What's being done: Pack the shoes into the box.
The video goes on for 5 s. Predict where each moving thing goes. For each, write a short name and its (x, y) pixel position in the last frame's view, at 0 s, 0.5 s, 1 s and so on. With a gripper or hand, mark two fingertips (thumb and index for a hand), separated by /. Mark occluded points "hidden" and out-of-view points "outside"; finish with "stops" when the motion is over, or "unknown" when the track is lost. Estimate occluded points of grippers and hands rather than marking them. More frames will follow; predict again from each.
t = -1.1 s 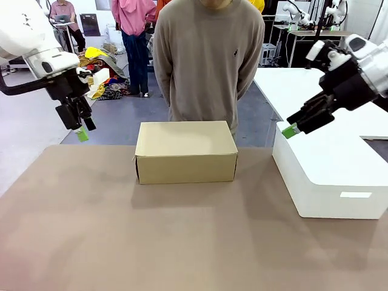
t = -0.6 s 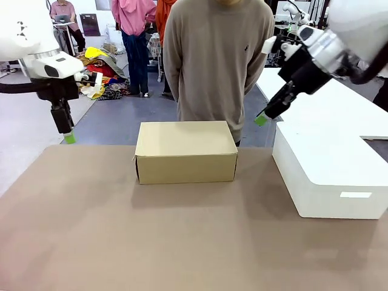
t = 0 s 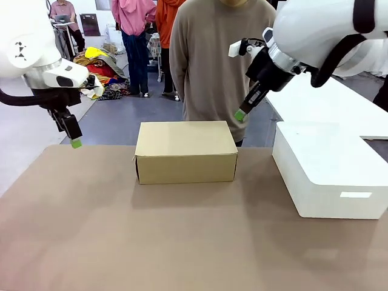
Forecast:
robot's right gripper: (238, 118)/(238, 118) (239, 117)/(239, 117) (235, 116)/(235, 116) (220, 118)/(220, 118) (203, 114)/(203, 114) (194, 118)/(194, 118) (192, 128)/(192, 129) (192, 134)/(192, 134) (192, 121)/(192, 121) (196, 122)/(196, 122) (206, 121)/(206, 121)

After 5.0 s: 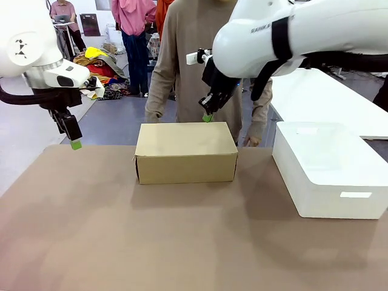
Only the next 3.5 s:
brown cardboard shoe box: (186, 153) (186, 153) (187, 149) (221, 80) (287, 36) hidden (316, 104) (316, 104)
hand on the left: (156, 133)/(151, 140) (130, 126)/(128, 138) (147, 124)/(138, 137) (169, 78)/(174, 97) (259, 42)/(277, 55) (290, 80)/(301, 89) (286, 102)/(294, 111) (248, 118)/(247, 124)
hand on the right: (244, 145)/(250, 152) (238, 139)/(239, 152) (227, 124)/(237, 139) (252, 67)/(261, 83) outside (302, 72)/(314, 79) (308, 103)/(320, 112) (265, 111)/(266, 120)
robot's right gripper: (206, 121)/(206, 121) (233, 135)/(228, 139) (257, 150)/(245, 162) (271, 158)/(256, 175) stops

